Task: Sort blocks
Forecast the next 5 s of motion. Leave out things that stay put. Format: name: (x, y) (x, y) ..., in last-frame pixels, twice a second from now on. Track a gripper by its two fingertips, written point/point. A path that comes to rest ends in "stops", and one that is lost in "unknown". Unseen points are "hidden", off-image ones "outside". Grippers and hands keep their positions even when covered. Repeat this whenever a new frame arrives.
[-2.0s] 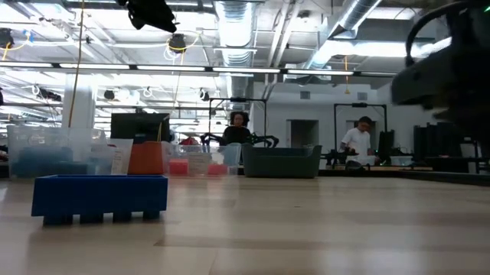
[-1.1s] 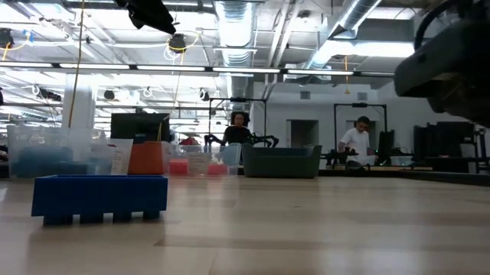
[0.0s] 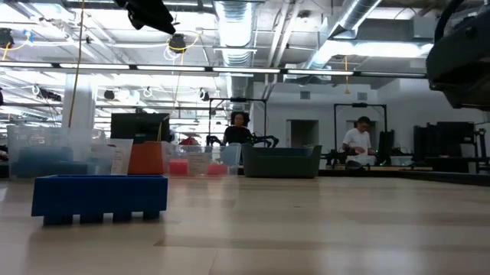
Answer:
blue toy block: (100, 199) (100, 199) (100, 199) (100, 199) (100, 199) (100, 199) (100, 199) (100, 199) (100, 199) (106, 178) (125, 100)
green toy block: hidden (410, 147) (325, 117) (297, 118) hidden hidden hidden hidden hidden hidden hidden
robot's left gripper: (175, 32)/(173, 23) (176, 40)/(171, 26) (177, 66)/(179, 51) (186, 56)/(197, 36) (176, 48)/(187, 28) (135, 87)/(137, 62) (115, 108)/(105, 86) (104, 161)/(83, 140) (73, 213)/(28, 219) (87, 207)/(72, 212) (124, 92)/(124, 94)
robot's right gripper: outside (416, 158)/(436, 161) (308, 123)/(314, 124) (291, 122)/(295, 125) (292, 146)/(298, 149) (281, 116)/(290, 122) (269, 79)/(276, 84) (269, 77)/(277, 83) (271, 78)/(279, 85) stops

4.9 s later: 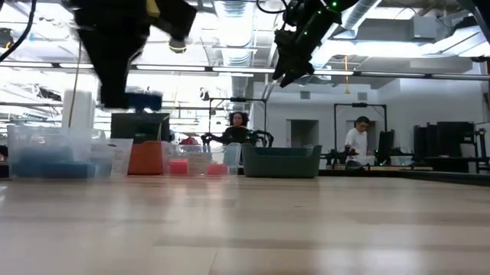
blue toy block: (131, 101) (100, 97) (82, 114) (63, 131) (48, 144) stops
robot's left gripper: (114, 110)/(112, 111) (87, 93)/(88, 97) (40, 127)/(41, 131) (44, 128)/(45, 131) (112, 80)/(118, 71) (125, 67)/(129, 50) (124, 78)/(125, 65) (121, 84)/(121, 75) (123, 63)/(123, 63) (122, 59)/(122, 59) (122, 58)/(122, 58)
robot's right gripper: (273, 79)/(280, 86) (281, 73)/(286, 81) (278, 61)/(285, 69) (272, 56)/(280, 64) (289, 16)/(296, 29) (332, 47)/(339, 59) (353, 63)/(360, 74) (379, 77)/(382, 86) (395, 95)/(395, 97) (379, 70)/(379, 70) (368, 61)/(368, 61)

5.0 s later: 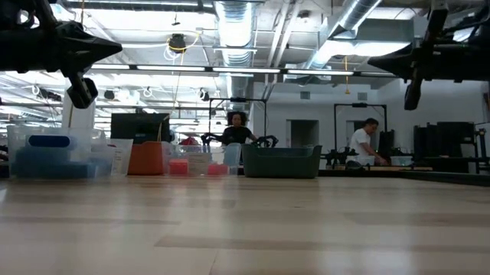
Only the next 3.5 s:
robot's left gripper: (122, 58)/(122, 58) (124, 70)/(124, 70) stops
robot's right gripper: (368, 61)/(368, 61) (366, 81)/(366, 81) (371, 111)/(371, 111) stops

